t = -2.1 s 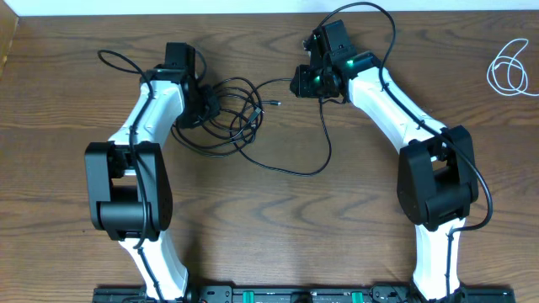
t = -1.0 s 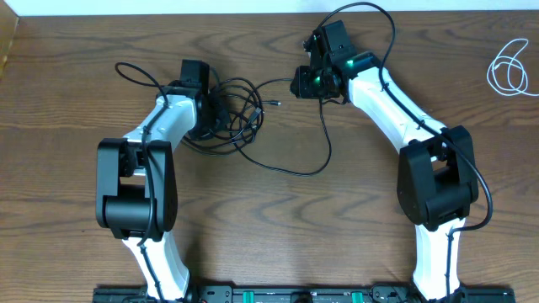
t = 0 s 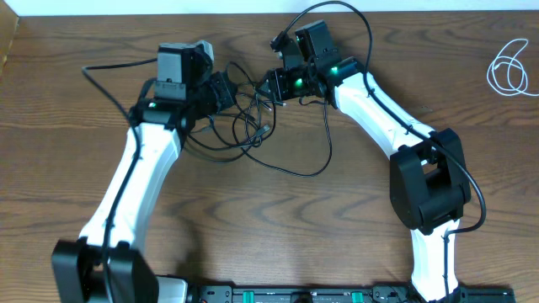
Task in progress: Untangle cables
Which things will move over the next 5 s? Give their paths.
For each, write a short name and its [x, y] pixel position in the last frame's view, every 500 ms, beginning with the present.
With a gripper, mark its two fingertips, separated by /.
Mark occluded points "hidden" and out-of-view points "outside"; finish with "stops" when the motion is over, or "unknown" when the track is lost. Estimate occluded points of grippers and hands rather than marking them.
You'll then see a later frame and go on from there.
long black cable: [264, 127] [261, 123] [256, 116] [255, 114] [255, 114] [254, 114] [264, 99] [281, 88] [301, 87] [311, 90] [317, 96]
short black cable: [237, 123] [233, 124] [231, 123] [231, 123] [231, 123] [231, 123] [258, 108] [297, 92] [341, 78] [358, 72] [351, 80]
robot's left gripper: [236, 88]/[237, 88] [230, 63]/[231, 63] [204, 24]/[205, 24] [193, 16]/[194, 15] [198, 17]/[199, 17] [198, 17]/[199, 17] [187, 27]/[188, 26] [119, 53]/[120, 52] [94, 74]/[96, 73] [77, 93]/[78, 92] [87, 103]/[89, 102]
robot's right gripper: [258, 89]/[267, 87] [257, 86]/[266, 85] [247, 91]/[258, 85] [244, 109]/[255, 104] [243, 125]/[255, 121] [252, 134]/[259, 129] [270, 120]/[270, 120] [349, 78]/[349, 78] [404, 72]/[404, 72] [416, 78]/[416, 78] [425, 83]/[425, 83]

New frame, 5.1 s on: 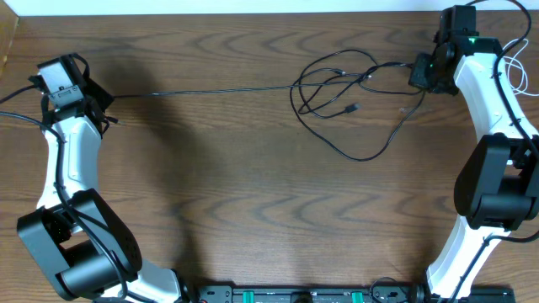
long black cable: [318, 98] [308, 110] [310, 106] [312, 101] [302, 101] [296, 101] [297, 101] [299, 102] [300, 103] [309, 105] [325, 109]
short black cable: [349, 82] [328, 87] [329, 82] [330, 77] [330, 77] [330, 78] [331, 79] [333, 80] [335, 81] [331, 91] [330, 105]
robot's left gripper: [88, 104]/[89, 103] [140, 87]/[143, 85] [198, 77]/[215, 72] [258, 71]/[276, 69] [303, 79]/[322, 76] [314, 73]/[321, 71] [316, 77]/[322, 75] [320, 78]/[323, 77] [317, 83]/[323, 81] [310, 73]/[311, 72] [263, 54]/[264, 54]
robot's right gripper: [423, 82]/[423, 82] [356, 82]/[356, 82] [354, 66]/[354, 66] [354, 68]/[354, 68] [354, 70]/[354, 70] [350, 72]/[350, 72] [361, 71]/[361, 71] [371, 70]/[371, 70] [375, 69]/[375, 69] [378, 79]/[378, 79] [419, 90]/[419, 90]

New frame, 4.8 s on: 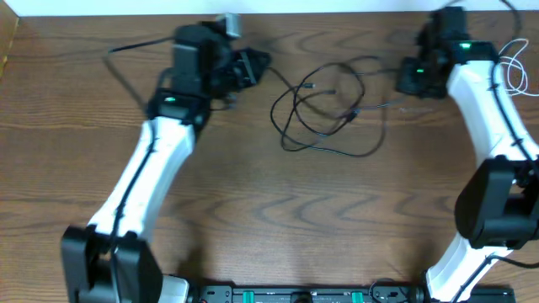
long black cable: [322, 108] [330, 110] [337, 112] [335, 110] [330, 113] [325, 118] [324, 116] [316, 112] stops
short black cable: [325, 105] [338, 106] [348, 106] [347, 105] [335, 107] [323, 110] [329, 110] stops
robot's left gripper: [271, 58]/[271, 57] [277, 63]/[284, 63] [337, 73]/[358, 76] [354, 91]/[374, 94] [311, 90]/[331, 94] [285, 85]/[305, 87] [304, 105]/[324, 104] [318, 117]/[338, 109] [315, 131]/[335, 121] [316, 124]/[336, 116] [329, 111]/[331, 110]
robot's right gripper: [405, 86]/[405, 86] [409, 90]/[409, 90] [407, 93]/[407, 93] [404, 93]/[404, 93] [375, 91]/[375, 91] [337, 117]/[337, 117] [362, 110]/[362, 110] [361, 112]/[361, 112] stops

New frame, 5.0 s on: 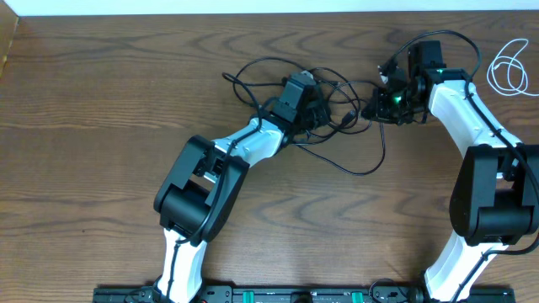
long black cable: [317, 112] [321, 111] [310, 106] [297, 105] [291, 106] [282, 110] [266, 120] [257, 122] [257, 123] [257, 125] [256, 130]
short black cable: [329, 110] [324, 117] [298, 122] [269, 115] [251, 104] [236, 96] [218, 93] [210, 99] [215, 119] [220, 159] [210, 163]
robot's left gripper: [329, 111]/[331, 110] [296, 47]/[297, 47] outside outside outside outside outside outside outside outside [118, 22]/[119, 21]
robot's right gripper: [364, 114]/[364, 114] [369, 113]/[369, 113] [368, 116]/[368, 116] [370, 120]/[370, 120] [381, 122]/[381, 122] [374, 122]/[383, 124] [354, 97]/[380, 90] [286, 109]/[308, 89] [271, 128]/[286, 105] [279, 138]/[292, 115] [266, 133]/[278, 126]

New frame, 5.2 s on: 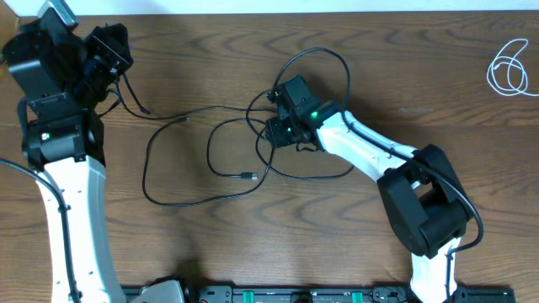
long black cable: [255, 134] [255, 135] [255, 135] [264, 127] [267, 127] [269, 131] stops
short black cable: [210, 163] [210, 163] [214, 165] [265, 141] [295, 137] [341, 135] [395, 141] [445, 150] [466, 156] [445, 158] [423, 160]
robot's left gripper: [123, 30]/[124, 30] [131, 41]/[132, 40] [142, 49]/[143, 48] [164, 55]/[165, 54] [165, 58]/[166, 57] [164, 62]/[165, 61] stops
robot's right gripper: [268, 135]/[282, 131] [269, 134]/[278, 133] [273, 134]/[273, 134] [296, 76]/[296, 76] [314, 92]/[314, 92] [375, 56]/[375, 56] outside outside outside [452, 93]/[456, 93] [412, 123]/[443, 126]

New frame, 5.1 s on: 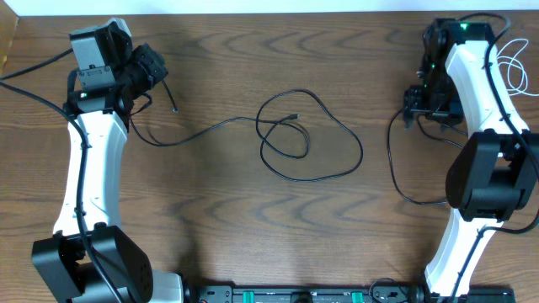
short black cable: [419, 160] [419, 165] [419, 170] [444, 162] [477, 161] [508, 160] [520, 143] [528, 132] [527, 132] hidden [526, 131]
robot's left gripper: [162, 60]/[163, 59] [162, 60]/[163, 59] [162, 60]/[163, 59] [160, 60]/[161, 59] [160, 60]/[161, 59] [160, 60]/[161, 59] [159, 59]/[161, 58] [159, 58]/[160, 57] [159, 57]/[160, 56] [161, 60]/[162, 59] [183, 72]/[184, 72]
robot's right gripper: [406, 125]/[437, 128] [376, 141]/[399, 141] [387, 143]/[400, 144] [408, 131]/[408, 131] [498, 119]/[498, 119] outside outside outside [531, 62]/outside [376, 43]/[415, 32] [304, 93]/[330, 79]

